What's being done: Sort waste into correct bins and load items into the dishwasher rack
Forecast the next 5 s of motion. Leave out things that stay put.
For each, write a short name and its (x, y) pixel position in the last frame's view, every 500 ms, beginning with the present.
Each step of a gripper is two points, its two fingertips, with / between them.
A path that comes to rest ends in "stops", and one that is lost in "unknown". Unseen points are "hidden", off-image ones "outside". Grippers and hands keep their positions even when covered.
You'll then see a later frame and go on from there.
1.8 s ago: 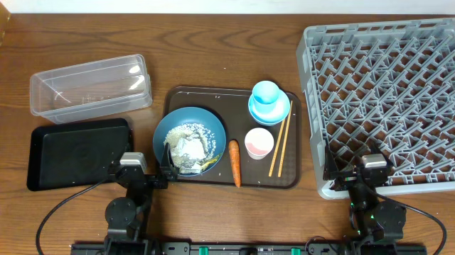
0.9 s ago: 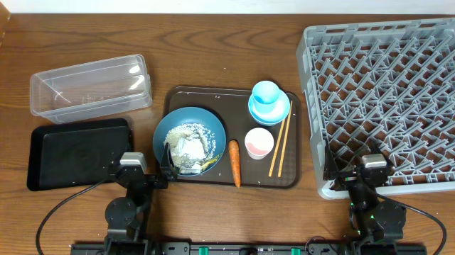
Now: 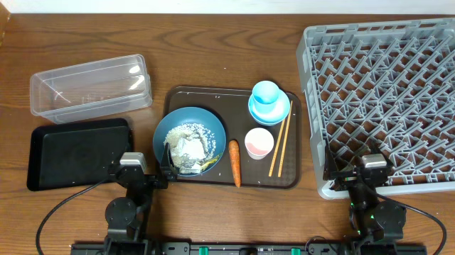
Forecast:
crumpled white napkin: (188, 149) (188, 149) (188, 149) (188, 149) (188, 149) (188, 149) (186, 149) (161, 108) hidden (121, 92) (121, 92)
robot's left gripper: (130, 146)/(166, 146) (130, 146)/(166, 146) (131, 152)/(166, 150) (135, 145)/(171, 140) (148, 140)/(182, 134) (168, 149)/(198, 145) (185, 150)/(186, 150) (164, 115)/(164, 115) (109, 76)/(124, 71) (150, 124)/(169, 118) (188, 155)/(214, 161)
robot's right gripper: (328, 147)/(367, 142) (328, 147)/(367, 142) (329, 149)/(367, 145) (336, 148)/(376, 148) (330, 140)/(369, 142) stops

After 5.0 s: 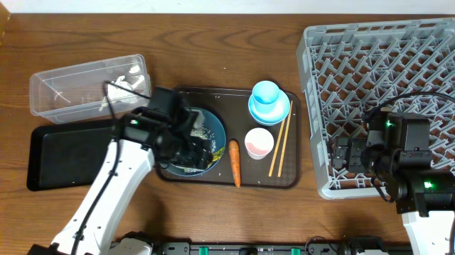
silver and yellow foil wrapper: (200, 157) (200, 157) (200, 157) (197, 135) hidden (122, 85) stops
robot's left gripper: (188, 155)/(214, 161) (204, 158)/(227, 173) (210, 155)/(217, 159) (198, 138)/(198, 138) (126, 71)/(127, 71) (103, 74)/(125, 71) (161, 121)/(180, 119) (197, 137)/(217, 140) (219, 159)/(240, 161) (226, 166)/(247, 168) (226, 164)/(247, 166)

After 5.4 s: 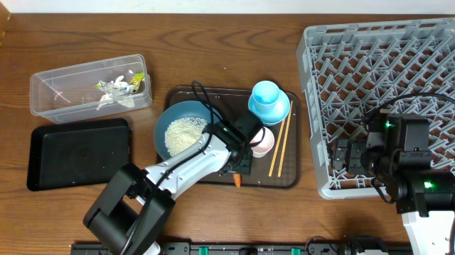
pink cup: (259, 142) (259, 142) (259, 142) (258, 139) (255, 130) (258, 128) (265, 131) (270, 130) (276, 128) (283, 125) (369, 113)
robot's left gripper: (225, 165)/(246, 167) (228, 162)/(249, 165) (237, 135)/(259, 138) (248, 144)/(249, 144) (236, 123)/(237, 123) (244, 130)/(244, 129) (252, 131)/(252, 131) (254, 132)/(255, 132) (254, 132)/(255, 132) (245, 133)/(250, 129) (222, 135)/(230, 134)
robot's right gripper: (330, 146)/(368, 147) (330, 146)/(368, 148) (330, 146)/(368, 148) (330, 146)/(368, 148) (312, 144)/(345, 136) (284, 153)/(295, 125) (272, 153)/(278, 121) (268, 149)/(273, 125) (268, 146)/(272, 127) (280, 135)/(292, 124) (360, 120)/(381, 125)

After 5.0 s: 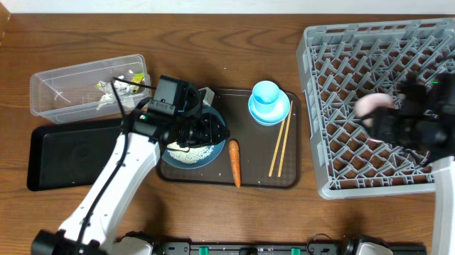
pink cup: (375, 112) (403, 125) (432, 139) (435, 143) (433, 143) (434, 142) (434, 142) (434, 142) (434, 142) (434, 142) hidden
light blue cup: (266, 96) (266, 96) (266, 96) (266, 96) (266, 96) (266, 96) (266, 96) (266, 98) (266, 102) (268, 98) (279, 100)
robot's left gripper: (221, 135)/(229, 133) (217, 133)/(226, 132) (216, 134)/(224, 133) (215, 135)/(224, 134) (212, 132)/(222, 131) (225, 104)/(239, 105) (239, 87)/(254, 88) (248, 95)/(263, 97) (258, 101)/(259, 102) (256, 92)/(256, 92) (267, 101)/(268, 101)
robot's right gripper: (366, 121)/(386, 126) (427, 140)/(443, 156) (436, 137)/(448, 154) (437, 124)/outside (412, 103)/(433, 127) (346, 119)/(376, 125) (348, 121)/(379, 127) (348, 121)/(380, 126) (348, 121)/(380, 126) (348, 119)/(380, 122) (299, 134)/(314, 108)

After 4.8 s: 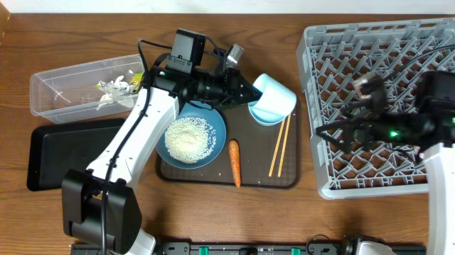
light blue cup: (274, 96) (287, 107) (289, 102) (287, 101) (287, 99) (286, 99) (304, 96) (351, 89) (445, 101) hidden (454, 127)
robot's left gripper: (262, 96)/(262, 96) (276, 109)/(276, 109) (277, 110)/(277, 109) (277, 109)/(277, 109) (277, 107)/(277, 107) (276, 110)/(280, 107) (253, 118)/(262, 114) (191, 113)/(203, 110) (176, 114)/(189, 111) stops
robot's right gripper: (317, 128)/(338, 111) (285, 133)/(297, 102) (285, 119)/(292, 103) (285, 120)/(292, 101) (285, 115)/(293, 94) (285, 113)/(292, 94) (293, 107)/(304, 92) (353, 98)/(373, 95) (446, 107)/outside outside outside

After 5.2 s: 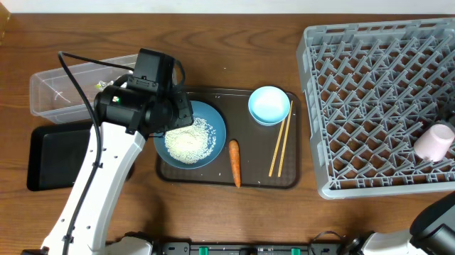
robot's left gripper: (176, 116)/(189, 113) (175, 116)/(189, 113) (170, 118)/(190, 114) (161, 124)/(183, 119) stops
robot's right gripper: outside outside (359, 77)/(391, 86) (283, 84)/(318, 77) (268, 69)/(294, 62) (272, 94)/(293, 88) (275, 105)/(282, 104) (279, 106)/(279, 106) (284, 87)/(284, 87) (322, 55)/(322, 55) (285, 66)/(302, 64)

